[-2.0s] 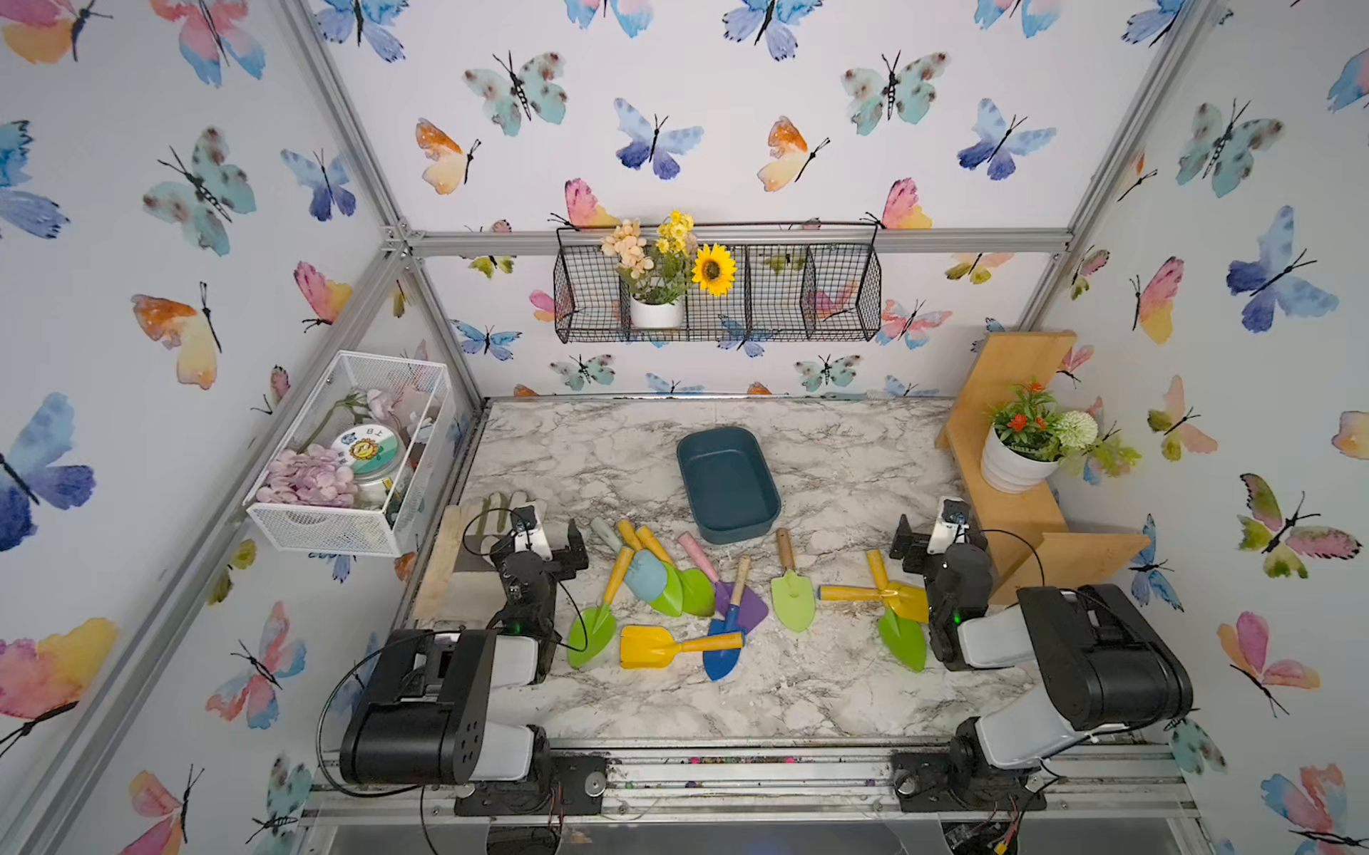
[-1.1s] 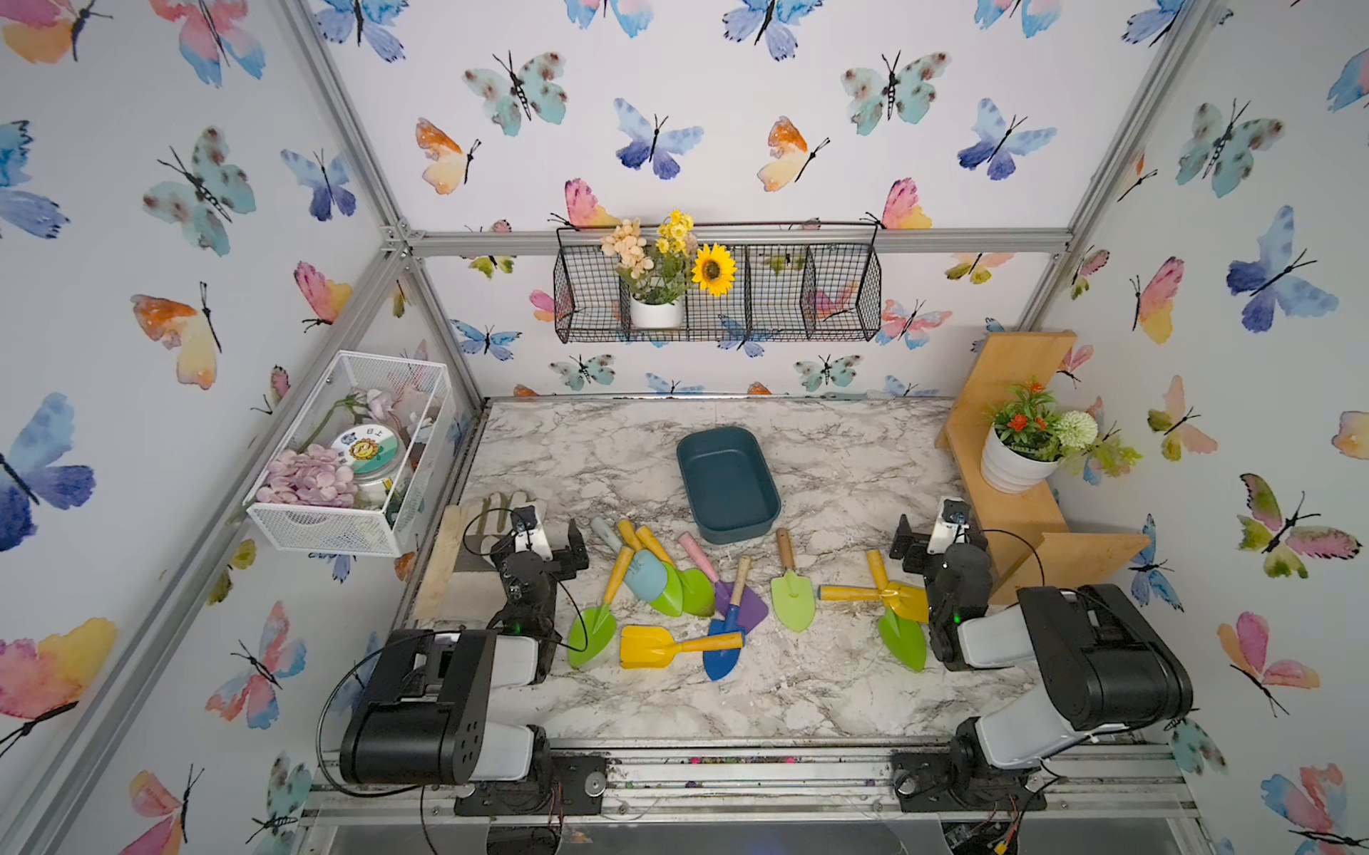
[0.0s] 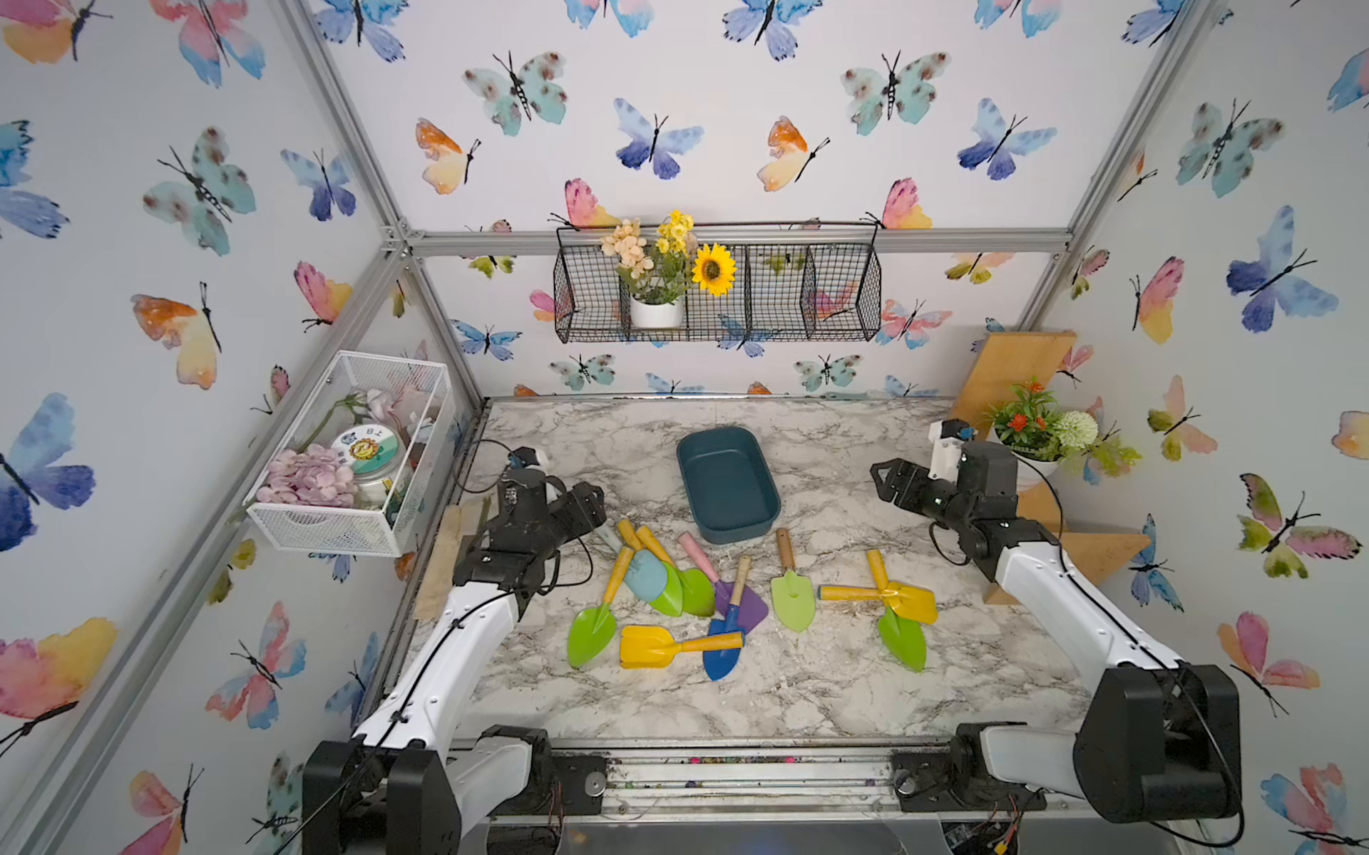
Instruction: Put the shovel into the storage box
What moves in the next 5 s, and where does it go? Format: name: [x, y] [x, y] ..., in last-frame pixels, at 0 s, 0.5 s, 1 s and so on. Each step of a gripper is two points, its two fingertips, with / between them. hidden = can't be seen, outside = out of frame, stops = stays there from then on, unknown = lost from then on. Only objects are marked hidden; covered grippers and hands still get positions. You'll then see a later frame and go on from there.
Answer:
light green shovel with wooden handle: [791, 586] [791, 586] [791, 586] [791, 586] [789, 586] [796, 567] [796, 542] [775, 507] [750, 489] [745, 498] [742, 502]
left gripper: [578, 483]/[601, 489] [661, 534]/[680, 554] [672, 512]/[689, 533] [679, 498]/[694, 520] [682, 494]/[697, 515] [686, 501]/[701, 511] [687, 509]/[704, 509] [687, 518]/[704, 518] [685, 519]/[704, 519] [677, 510]/[693, 527] [670, 517]/[684, 540]
right gripper: [871, 470]/[896, 460] [836, 524]/[858, 504] [795, 549]/[810, 525] [773, 562]/[788, 541] [774, 560]/[793, 551] [786, 543]/[801, 536] [788, 519]/[801, 515] [767, 485]/[779, 481] [740, 466]/[752, 462] [734, 477]/[749, 474] [743, 476]/[757, 466]

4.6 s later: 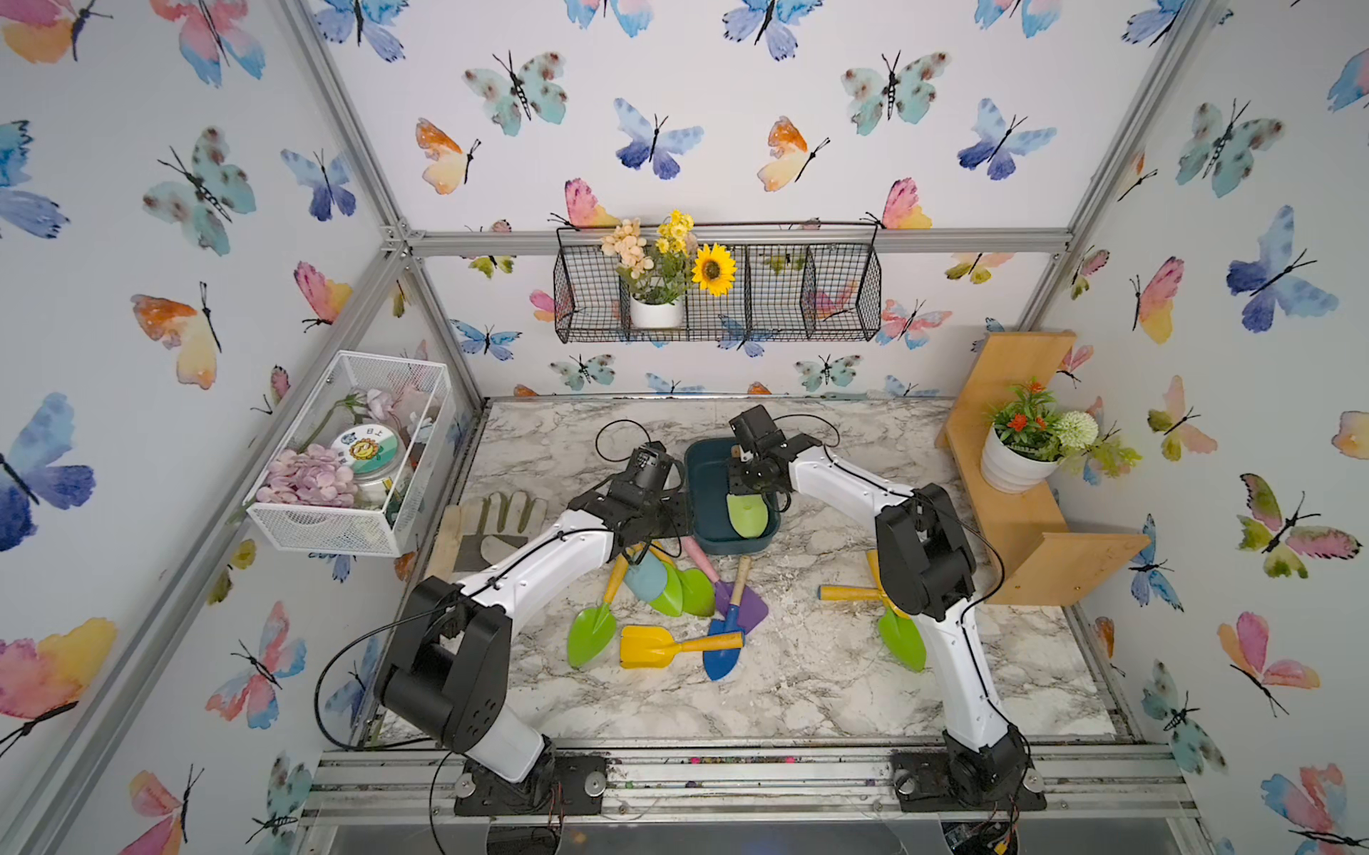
green trowel with yellow handle: [599, 616] [599, 616] [599, 616] [599, 616] [599, 616] [599, 616] [599, 616] [603, 617] [606, 612] [612, 584] [642, 535]
left gripper: [676, 509]/[691, 528] [670, 518]/[682, 542] [663, 528]/[674, 556] [655, 549]/[667, 577] [652, 571]/[670, 592] [610, 585]/[632, 594] [599, 590]/[625, 594] [598, 590]/[617, 593] [597, 583]/[611, 585] [600, 553]/[614, 555] [630, 504]/[645, 506]
right gripper: [734, 479]/[749, 477] [744, 476]/[758, 464] [755, 472]/[768, 451] [774, 515]/[781, 483] [779, 549]/[789, 522] [780, 558]/[793, 530] stops

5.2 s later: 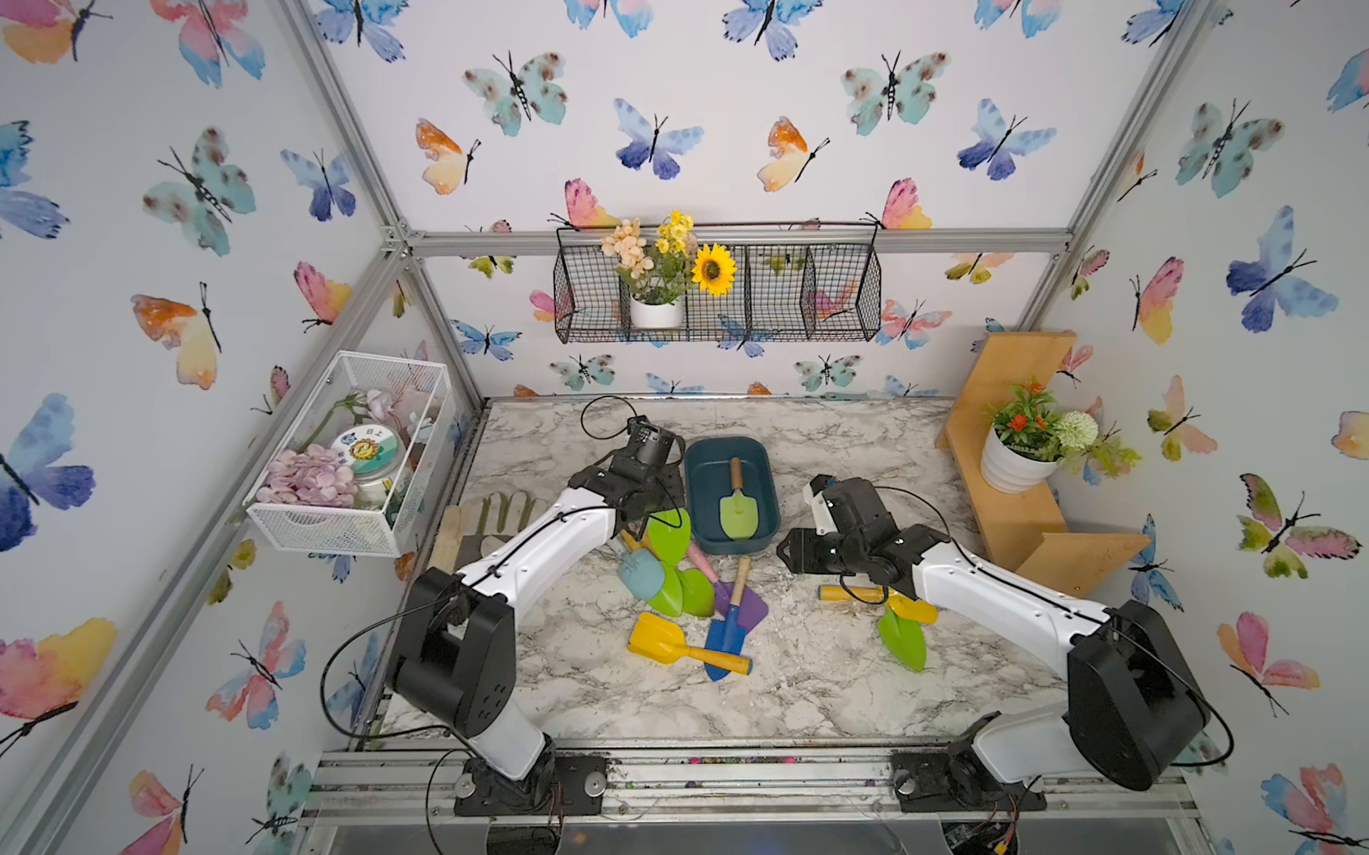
green trowel with yellow handle: [661, 517] [688, 506] [712, 496] stops
left gripper: [650, 487]/[665, 489] [679, 477]/[693, 479] [703, 469]/[717, 471] [700, 475]/[717, 477] [698, 468]/[722, 472] [695, 469]/[720, 481] [684, 497]/[701, 523] [683, 542]/[691, 573] [701, 585]/[698, 620] [709, 606]/[701, 641] [712, 607]/[704, 641]
right gripper: [779, 560]/[794, 532] [781, 559]/[796, 531] [783, 558]/[798, 530] [785, 560]/[800, 532] [786, 558]/[801, 530] [786, 553]/[800, 525] [785, 551]/[797, 523] [787, 559]/[797, 531] [794, 572]/[803, 541] [810, 584]/[815, 551] [826, 594]/[828, 560]

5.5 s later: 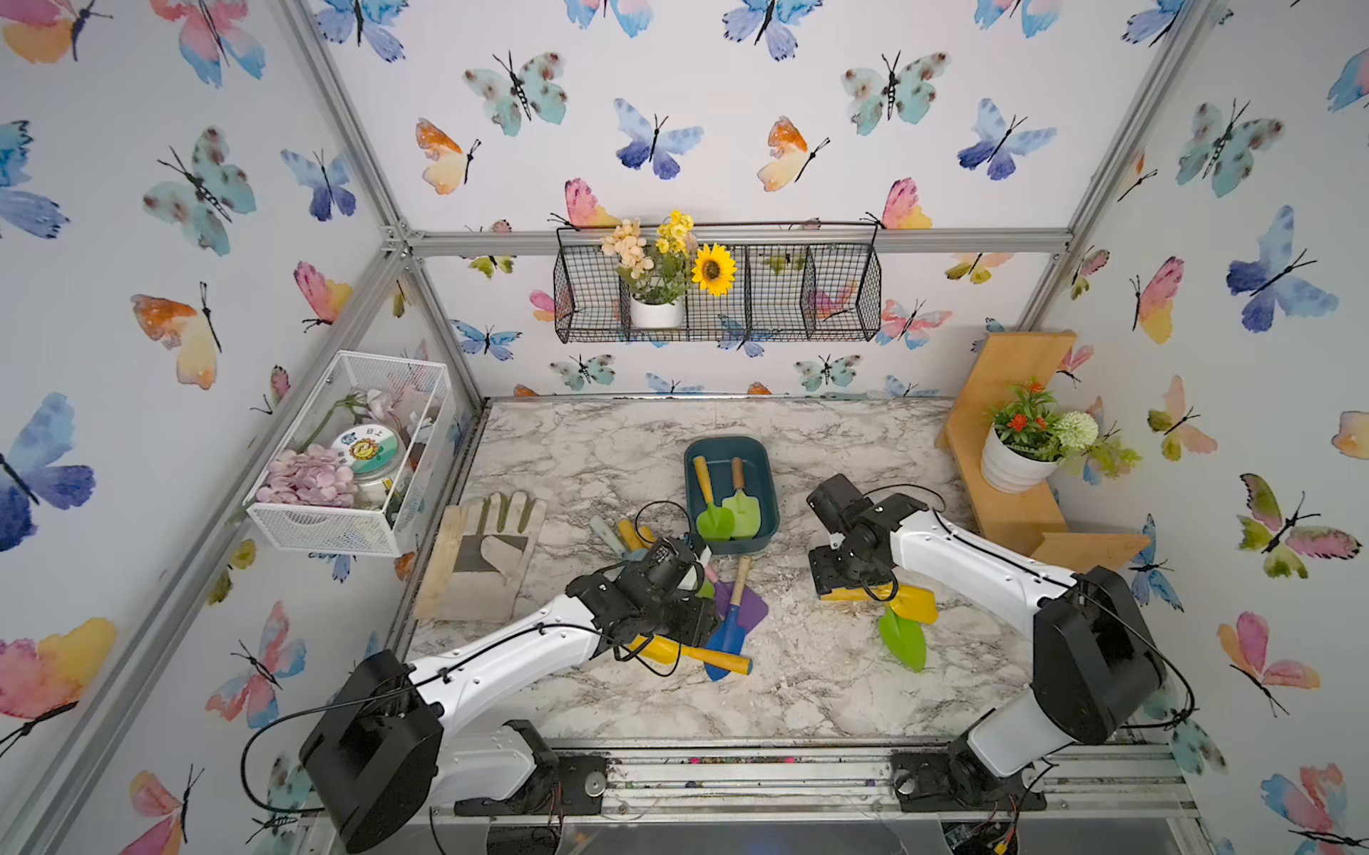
yellow scoop shovel: [886, 601] [886, 601] [886, 601] [888, 603] [880, 606] [859, 598] [815, 551] [767, 508] [732, 490] [724, 501] [723, 502]
left gripper: [712, 607]/[704, 641] [712, 607]/[704, 641] [712, 609]/[704, 644] [712, 609]/[704, 646] [712, 609]/[704, 646] [711, 600]/[702, 637] [693, 574]/[693, 608] [682, 557]/[688, 592] stops
right gripper: [819, 592]/[815, 558] [826, 598]/[817, 569] [829, 605]/[826, 578] [833, 602]/[834, 583] [834, 590]/[840, 577] [832, 568]/[843, 561] [804, 523]/[816, 518] [764, 479]/[777, 476] [733, 457]/[746, 456] [728, 473]/[741, 475] [724, 478]/[738, 482]

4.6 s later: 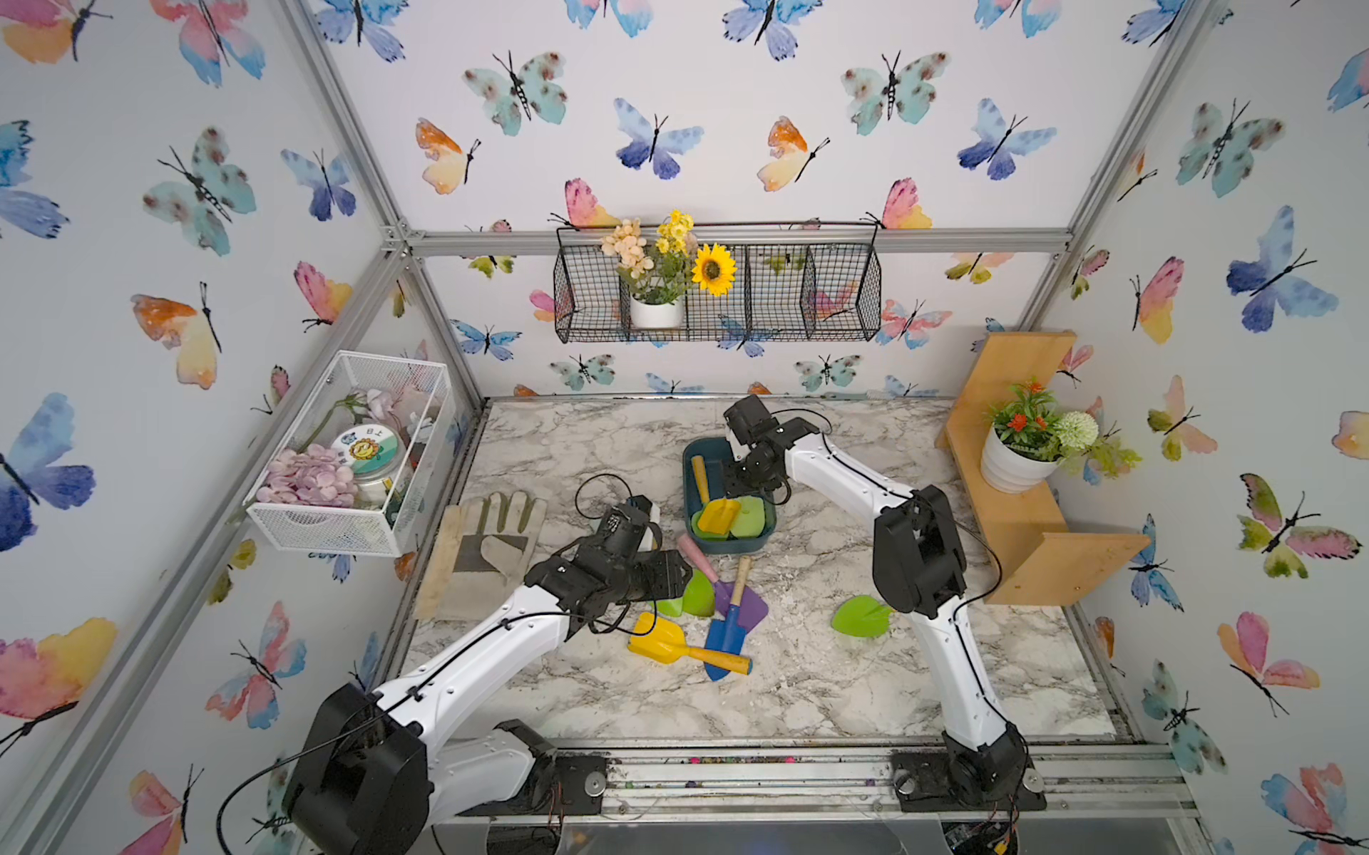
green trowel with yellow handle: [881, 611] [881, 611] [881, 611] [881, 611] [881, 611] [881, 611] [881, 611] [883, 611] [892, 616] [888, 590] [863, 528]
left gripper: [678, 556]/[684, 592] [678, 556]/[684, 592] [679, 552]/[686, 588] [689, 556]/[693, 592] [734, 575]/[725, 611] [744, 579]/[734, 618] [744, 581]/[734, 618] [744, 581]/[734, 618] [744, 579]/[734, 616] [713, 559]/[711, 597] [675, 541]/[684, 575]
right gripper: [727, 477]/[740, 479] [723, 479]/[738, 483] [735, 491]/[743, 475] [755, 509]/[755, 477] [811, 556]/[815, 519] [875, 579]/[901, 577] [884, 590]/[907, 602] [891, 594]/[909, 610] [898, 594]/[909, 605] [892, 567]/[904, 575] [863, 509]/[876, 513]

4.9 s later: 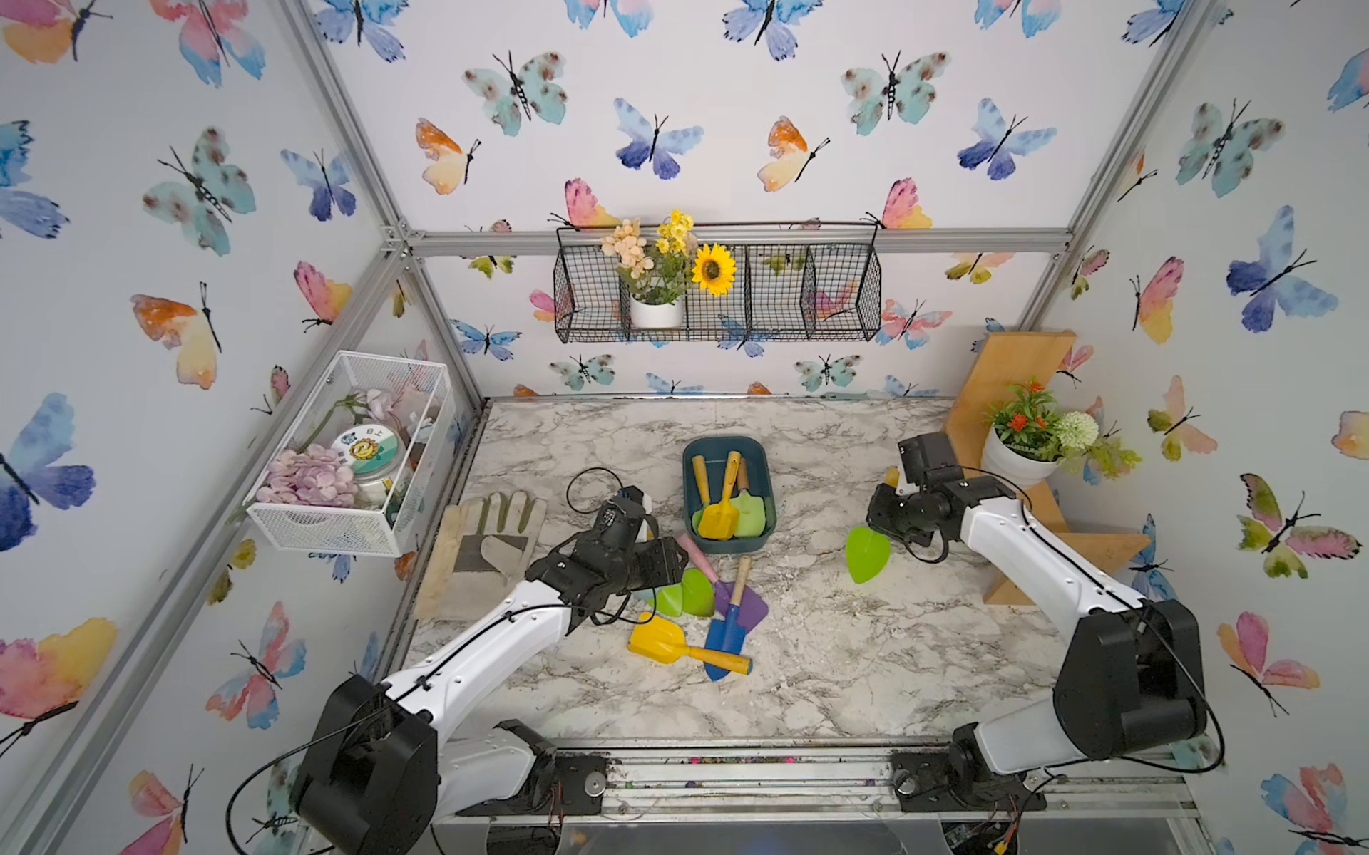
green trowel with yellow handle: [875, 534] [787, 487] [729, 472] [712, 492] [708, 498] stops
left gripper: [676, 541]/[684, 575] [665, 539]/[678, 573] [652, 537]/[667, 569] [648, 543]/[663, 575] [646, 547]/[661, 579] [646, 549]/[661, 581] [646, 549]/[661, 583] [667, 560]/[675, 596] [703, 574]/[702, 612] [729, 581]/[723, 616] [742, 585]/[735, 615]
right gripper: [875, 515]/[888, 519] [783, 466]/[796, 468] [723, 449]/[736, 451] [704, 470]/[717, 470] [697, 477]/[710, 475] [701, 483]/[720, 478] [712, 487]/[725, 467] [733, 506]/[735, 476] [769, 542]/[770, 506] [798, 565]/[804, 531] [818, 579]/[826, 547]

